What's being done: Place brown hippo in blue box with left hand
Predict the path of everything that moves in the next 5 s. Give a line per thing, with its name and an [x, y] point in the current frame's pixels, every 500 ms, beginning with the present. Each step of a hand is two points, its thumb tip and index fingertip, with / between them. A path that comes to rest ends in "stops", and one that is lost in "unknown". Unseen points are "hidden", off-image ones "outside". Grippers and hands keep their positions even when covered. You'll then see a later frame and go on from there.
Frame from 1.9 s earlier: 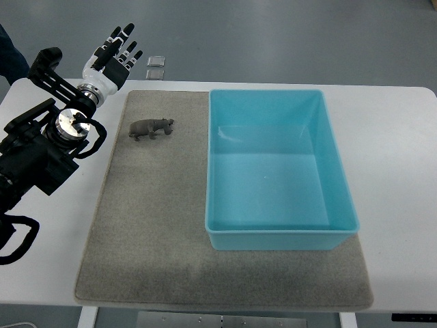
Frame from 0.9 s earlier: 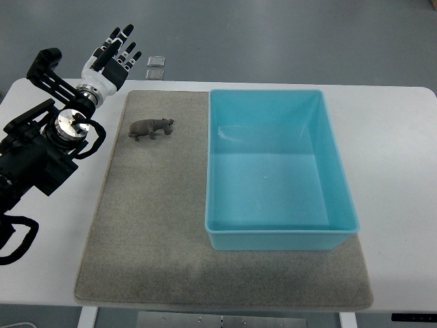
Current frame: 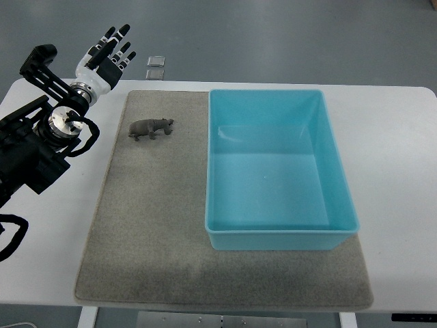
brown toy hippo: [151, 128] [151, 128] [151, 128] [151, 128] [151, 128] [151, 128] [151, 129] [151, 129] [153, 127] [182, 116] [211, 104]
black and white robot hand: [128, 25]/[114, 27] [149, 40]/[129, 26] [152, 80]/[146, 49] [154, 114]/[160, 70] [151, 129]/[164, 85] [149, 144]/[168, 101] [148, 146]/[169, 108] [149, 137]/[162, 121] [151, 131]/[162, 119] [176, 120]/[191, 107] [202, 109]/[220, 95]

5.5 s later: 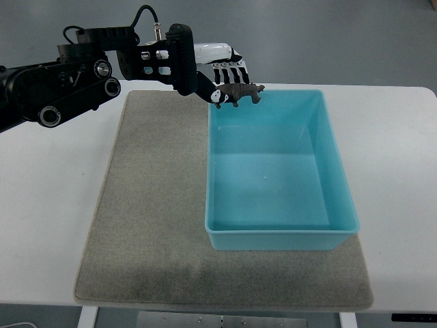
brown toy hippo: [238, 94] [249, 112] [253, 129] [249, 147] stops
black and white robot hand: [227, 98]/[247, 84] [238, 116]/[258, 103] [244, 129]/[264, 115] [244, 128]/[263, 100] [215, 96]/[219, 62] [187, 63]/[174, 23] [163, 35]/[137, 0] [150, 16]/[120, 2] [143, 1]/[117, 0] [141, 3]/[118, 0] [142, 8]/[121, 1]

